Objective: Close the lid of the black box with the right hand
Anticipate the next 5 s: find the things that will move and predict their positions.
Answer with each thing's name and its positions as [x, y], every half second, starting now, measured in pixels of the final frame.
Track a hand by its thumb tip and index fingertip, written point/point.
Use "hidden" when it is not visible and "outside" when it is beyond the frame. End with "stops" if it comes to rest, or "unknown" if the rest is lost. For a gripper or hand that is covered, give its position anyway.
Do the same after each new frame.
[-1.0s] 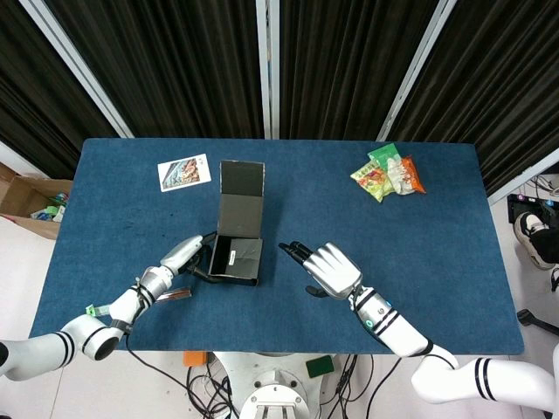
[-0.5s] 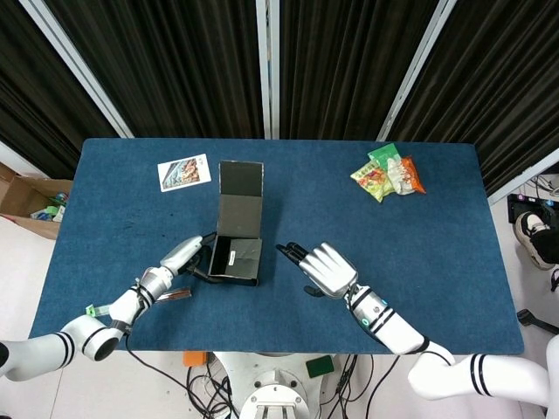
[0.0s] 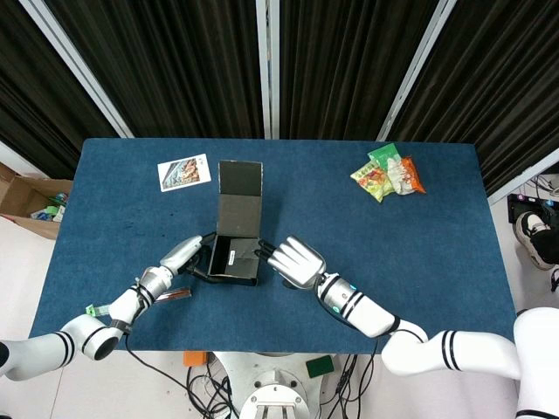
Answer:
black cardboard box: [238, 223] [237, 223] [236, 223] [235, 223] [235, 222] [234, 222] [233, 221] [234, 221] [235, 221] [231, 245] [223, 258]
left robot hand: [221, 281]/[218, 233] [220, 281]/[217, 232] [220, 281]/[216, 232] [219, 279]/[215, 231] [218, 279]/[215, 230] [217, 278]/[214, 230] [217, 278]/[213, 230] [217, 278]/[213, 230] [217, 279]/[215, 230] [218, 278]/[215, 230] [206, 276]/[220, 229]
right robot hand: [283, 282]/[254, 252] [270, 277]/[247, 254] [261, 277]/[241, 257] [257, 278]/[242, 261] [255, 277]/[239, 262] [253, 276]/[237, 260] [253, 275]/[235, 257] [255, 274]/[227, 244] [282, 264]/[260, 218] [254, 245]/[236, 193] [245, 276]/[211, 218]

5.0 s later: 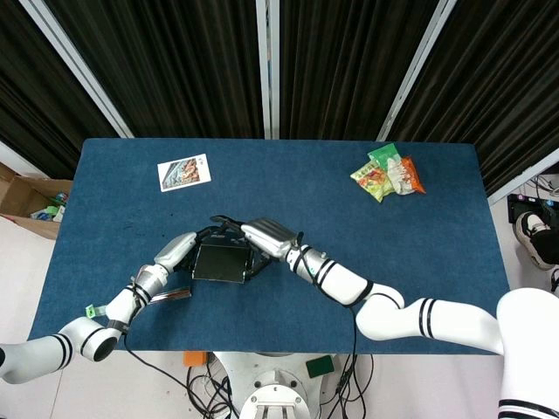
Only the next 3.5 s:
left robot hand: [206, 276]/[220, 229] [196, 278]/[211, 228] [196, 279]/[204, 227] [197, 273]/[194, 221] [193, 266]/[187, 215] [193, 263]/[186, 213] [183, 260]/[175, 211] [147, 255]/[139, 208]
right robot hand: [245, 276]/[211, 218] [245, 282]/[215, 225] [234, 277]/[205, 217] [230, 270]/[202, 217] [234, 274]/[205, 231] [236, 271]/[209, 238] [253, 258]/[230, 230] [315, 223]/[301, 194]

